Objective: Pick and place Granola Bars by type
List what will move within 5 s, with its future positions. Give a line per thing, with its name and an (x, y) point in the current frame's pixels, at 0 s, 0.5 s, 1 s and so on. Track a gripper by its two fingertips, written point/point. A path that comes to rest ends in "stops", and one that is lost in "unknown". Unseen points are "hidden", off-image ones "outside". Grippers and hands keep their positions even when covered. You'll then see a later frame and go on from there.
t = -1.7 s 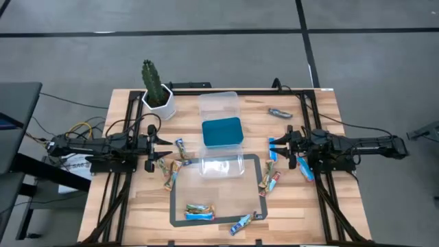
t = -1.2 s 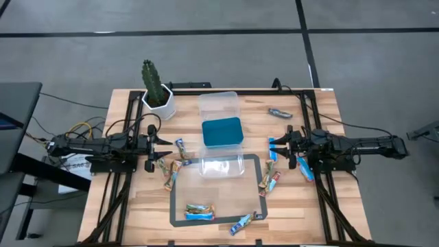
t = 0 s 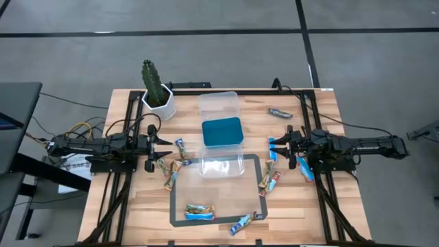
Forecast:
robot's left gripper: (173, 145)/(173, 152) (173, 145)/(173, 152) (175, 141)/(175, 148) (184, 140)/(184, 146) (182, 139)/(180, 145) (181, 148)/(177, 153) (186, 148)/(183, 152) (186, 152)/(183, 156) (185, 154)/(185, 154) (188, 149)/(188, 149) (191, 142)/(191, 142)

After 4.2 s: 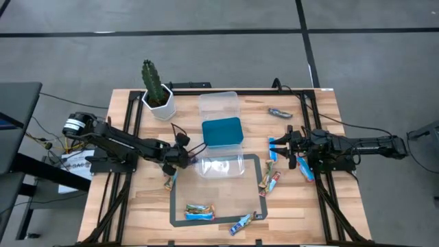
dark blue granola bar: (187, 154) (188, 151) (189, 148) (207, 151) (217, 158) (220, 161) (221, 164) stops
robot's left gripper: (187, 153)/(187, 153) (187, 145)/(187, 145) (197, 146)/(197, 146) (212, 149)/(212, 151) (225, 160)/(225, 161) (220, 161)/(220, 162) (221, 163)/(221, 166) (214, 185)/(213, 189) (197, 198)/(196, 201) (183, 178)/(183, 181) (171, 164)/(173, 166)

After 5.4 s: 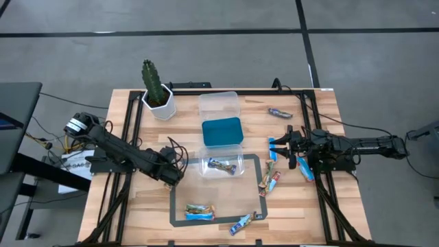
orange granola bar: (173, 175) (173, 175) (173, 175) (173, 175) (174, 173) hidden (184, 147) (192, 136) (202, 123) hidden hidden
robot's left gripper: (165, 164)/(170, 167) (170, 168)/(176, 172) (173, 171)/(178, 174) (174, 171)/(177, 173) (175, 171)/(178, 173) (184, 167)/(186, 169) (187, 145)/(190, 147) (190, 124)/(192, 126) (201, 116)/(204, 119) (220, 119)/(221, 123) (221, 130)/(222, 133)

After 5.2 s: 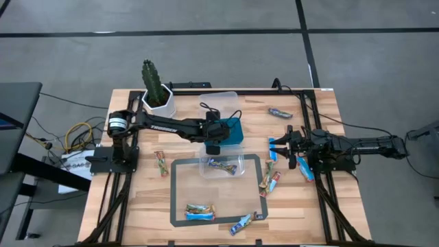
robot's left gripper: (221, 130)/(221, 133) (220, 129)/(220, 134) (213, 130)/(215, 136) (184, 134)/(188, 140) (165, 143)/(170, 147) (153, 157)/(159, 160) (149, 162)/(155, 163) (154, 162)/(160, 163) (158, 161)/(166, 162) stops

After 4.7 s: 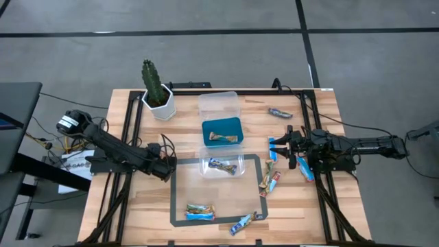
red and green granola bar: hidden hidden hidden hidden (182, 148) (194, 132) (199, 116) (196, 103) (211, 99) stops
robot's left gripper: (157, 163)/(165, 163) (161, 164)/(166, 165) (165, 162)/(167, 163) (175, 153)/(176, 153) (185, 145)/(187, 145) (198, 134)/(199, 134) (200, 118)/(202, 119) (198, 105)/(199, 107) (213, 101)/(214, 103) stops

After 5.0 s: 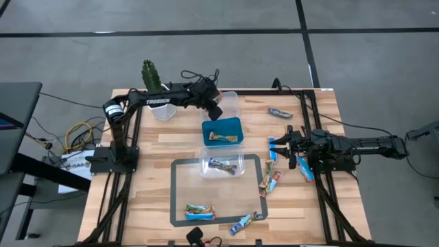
robot's left gripper: (215, 103)/(216, 104) (213, 102)/(216, 106) (211, 110)/(214, 114) (201, 133)/(202, 136) (193, 161)/(193, 166) (185, 183)/(185, 188) (174, 201)/(172, 206) (179, 208)/(177, 214) (191, 221)/(189, 226) (193, 213)/(191, 220) (195, 215)/(192, 223)

